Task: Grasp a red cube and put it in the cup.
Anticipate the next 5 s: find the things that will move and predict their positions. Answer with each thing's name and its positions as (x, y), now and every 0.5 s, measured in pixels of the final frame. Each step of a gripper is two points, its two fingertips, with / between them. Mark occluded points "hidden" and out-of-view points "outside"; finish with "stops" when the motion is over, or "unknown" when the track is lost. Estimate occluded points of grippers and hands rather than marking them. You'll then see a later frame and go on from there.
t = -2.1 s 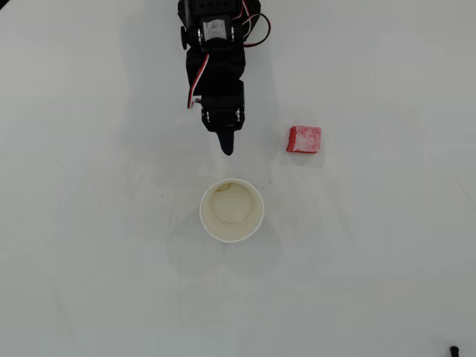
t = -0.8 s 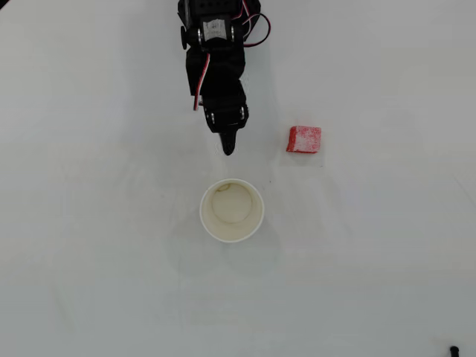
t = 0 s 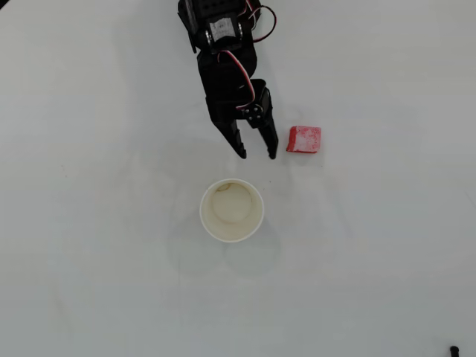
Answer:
gripper: (248, 158)/(268, 158) (268, 147)/(325, 131) (289, 141)/(350, 113) (285, 135)/(344, 108) (282, 131)/(342, 107) (286, 128)/(347, 103) (286, 128)/(347, 106) (283, 133)/(345, 117) (278, 148)/(341, 139) (279, 136)/(340, 126) (290, 151)/(352, 160)

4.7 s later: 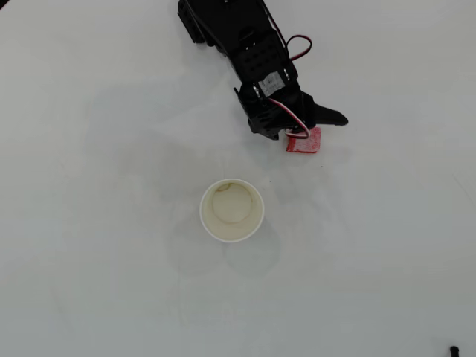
gripper: (282, 140)/(344, 131) (291, 152)/(352, 164) (267, 124)/(323, 99) (265, 117)/(310, 75) (275, 121)/(322, 81) (291, 113)/(338, 72) (283, 128)/(334, 93) (262, 139)/(317, 114) (266, 151)/(321, 126) (264, 155)/(320, 133) (266, 160)/(322, 139)

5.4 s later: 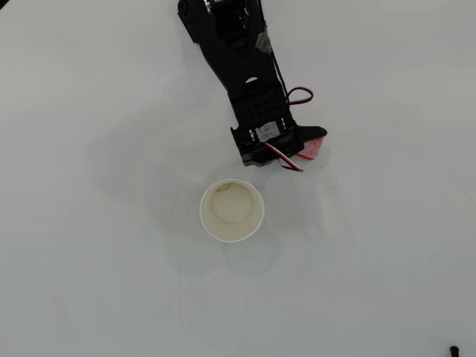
red cube: (307, 144) (306, 146) (298, 152) (297, 152) (297, 152) hidden hidden (275, 161) (263, 153) (264, 151) (271, 157)
gripper: (266, 160)/(322, 139) (263, 163)/(319, 144) (255, 165)/(312, 148) (272, 157)/(328, 135) (274, 158)/(330, 136) (274, 169)/(330, 149) (272, 166)/(300, 156) (272, 166)/(289, 160) (259, 167)/(277, 162) (254, 137)/(271, 132) (264, 173)/(282, 168)

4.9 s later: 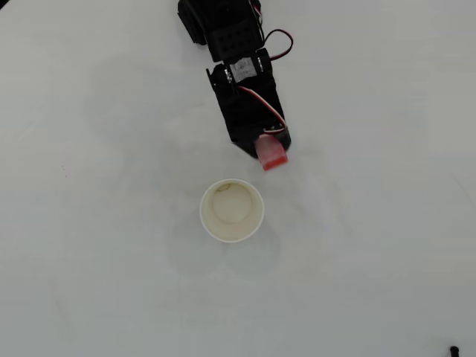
red cube: (271, 152) (275, 173) (280, 184) (297, 180) (296, 180) (267, 190) (249, 196) (235, 201) (234, 209) (230, 216) (229, 213)
white paper cup: (232, 210) (232, 210) (232, 210) (232, 210) (232, 211) (229, 212) (221, 216) stops
gripper: (263, 164)/(282, 158) (268, 185)/(287, 180) (273, 199)/(292, 194) (294, 195)/(314, 188) (290, 196)/(309, 189) (257, 205)/(277, 201) (243, 211)/(262, 209) (229, 212)/(248, 211) (228, 221)/(247, 220) (217, 229)/(237, 229) (219, 228)/(267, 228)

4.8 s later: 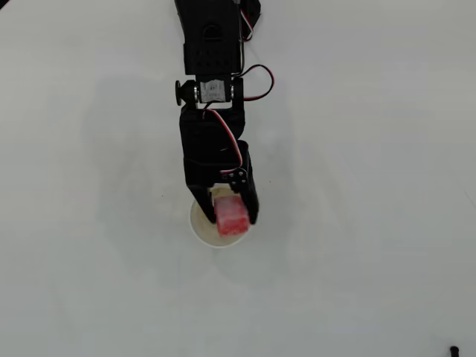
gripper: (220, 229)/(248, 229) (219, 223)/(277, 223) (216, 222)/(229, 223) (220, 209)/(221, 209) (223, 194)/(224, 194) (225, 184)/(225, 184) (226, 161)/(226, 161) (238, 163)/(238, 163) (237, 151)/(237, 151) (228, 152)/(228, 152) (226, 151)/(226, 151)

